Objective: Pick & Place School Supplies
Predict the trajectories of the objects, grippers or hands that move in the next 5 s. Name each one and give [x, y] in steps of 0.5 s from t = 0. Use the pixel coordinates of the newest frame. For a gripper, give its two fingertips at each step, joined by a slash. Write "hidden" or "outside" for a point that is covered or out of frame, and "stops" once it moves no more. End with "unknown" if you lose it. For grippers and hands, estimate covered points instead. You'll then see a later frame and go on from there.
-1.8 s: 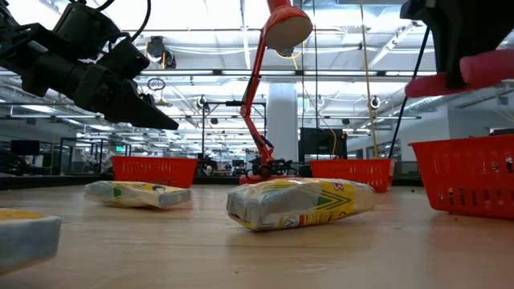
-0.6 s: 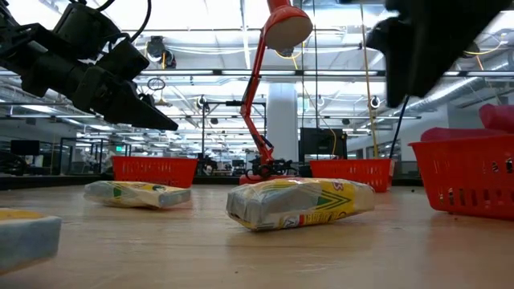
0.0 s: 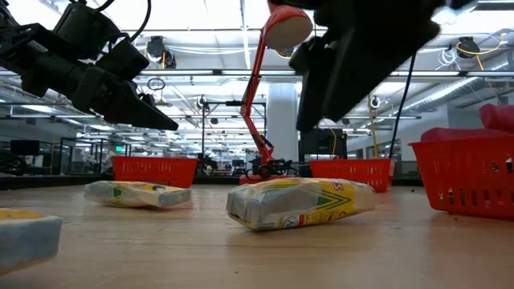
yellow crayon box: [300, 204] [292, 180] [283, 157] [275, 133] [317, 93] [345, 141] [350, 158] hidden hidden hidden hidden
robot's left gripper: [179, 127]/[170, 124] [179, 126]/[171, 124] [179, 127]/[170, 124] [178, 127]/[170, 125] [178, 129]/[169, 127] [177, 130]/[169, 128] [177, 130]/[169, 128] [177, 131]/[168, 129] [175, 134]/[165, 133] stops
robot's right gripper: [328, 117]/[305, 128] [339, 185]/[307, 186] [317, 216]/[307, 210] [285, 148]/[283, 146] [324, 101]/[324, 98] [369, 155]/[369, 153] [356, 164]/[357, 158] [307, 131]/[310, 134] [218, 120]/[226, 132] [146, 152]/[163, 163] [136, 164]/[156, 174]

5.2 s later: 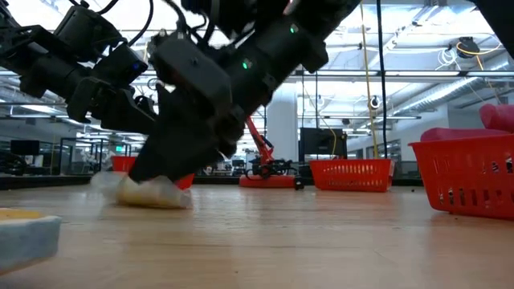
yellow crayon box: [141, 190] [120, 195] [145, 180] [236, 110] [325, 116] [350, 140] [353, 157] [353, 167] hidden hidden hidden
yellow crayon box: [16, 239] [16, 239] [16, 239] [16, 239] [16, 239] [16, 239] [16, 239] [15, 240] [14, 240] [19, 232] [53, 210]
robot's left gripper: [175, 133]/[166, 133] [176, 132]/[167, 132] [176, 133]/[166, 132] [170, 133]/[156, 128] [120, 111]/[82, 94] [58, 133]/outside outside outside outside [13, 244]/outside outside
robot's right gripper: [132, 168]/[153, 177] [134, 206]/[154, 205] [150, 195]/[159, 194] [252, 114]/[255, 110] [336, 110]/[337, 108] [367, 141]/[367, 140] [363, 156]/[364, 155] [359, 162]/[362, 159] [353, 150]/[357, 145] [352, 138]/[356, 133] [346, 132]/[350, 128]

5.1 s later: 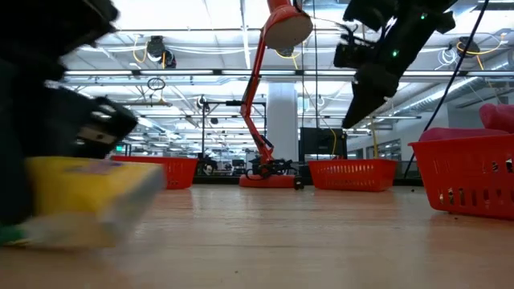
yellow crayon box: [68, 202] [224, 172] [261, 144] [280, 126] [290, 116] [288, 115] [289, 113] [313, 124] [337, 135] [351, 152] [352, 160]
robot's left gripper: [28, 226]/[3, 228] [219, 181]/[215, 182] [263, 147]/[261, 147] [279, 133]/[278, 133] [291, 117]/[291, 116] [291, 118]/[290, 117] [287, 105]/[282, 101] [248, 88]/[238, 84] [207, 107]/[196, 103] [178, 107]/[163, 101] [153, 85]/[131, 77]
robot's right gripper: [343, 128]/[346, 127] [323, 82]/[318, 100] [299, 119]/[295, 138] [295, 103]/[289, 128] [292, 110]/[289, 129] [289, 123]/[288, 127] [283, 117]/[283, 121] [300, 148]/[301, 148] [334, 129]/[336, 128] [356, 163]/[357, 162] [346, 159]/[352, 158]

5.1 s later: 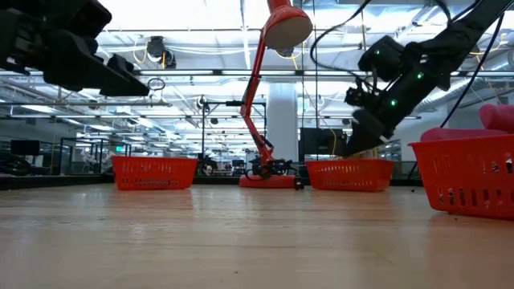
robot's left gripper: [148, 88]/[127, 81] [49, 40]/outside outside [24, 51]/outside [77, 69]/[32, 52] [120, 100]/[102, 90] [126, 103]/[110, 94] [124, 77]/[106, 66] stops
robot's right gripper: [343, 156]/[349, 155] [353, 33]/[342, 49] [418, 26]/[395, 41] [455, 70]/[434, 77] [445, 38]/[434, 40] [423, 77]/[420, 77] [423, 85]/[420, 85] [424, 86]/[421, 86] [425, 92]/[422, 92] [422, 88]/[420, 89] [422, 87]/[420, 88]

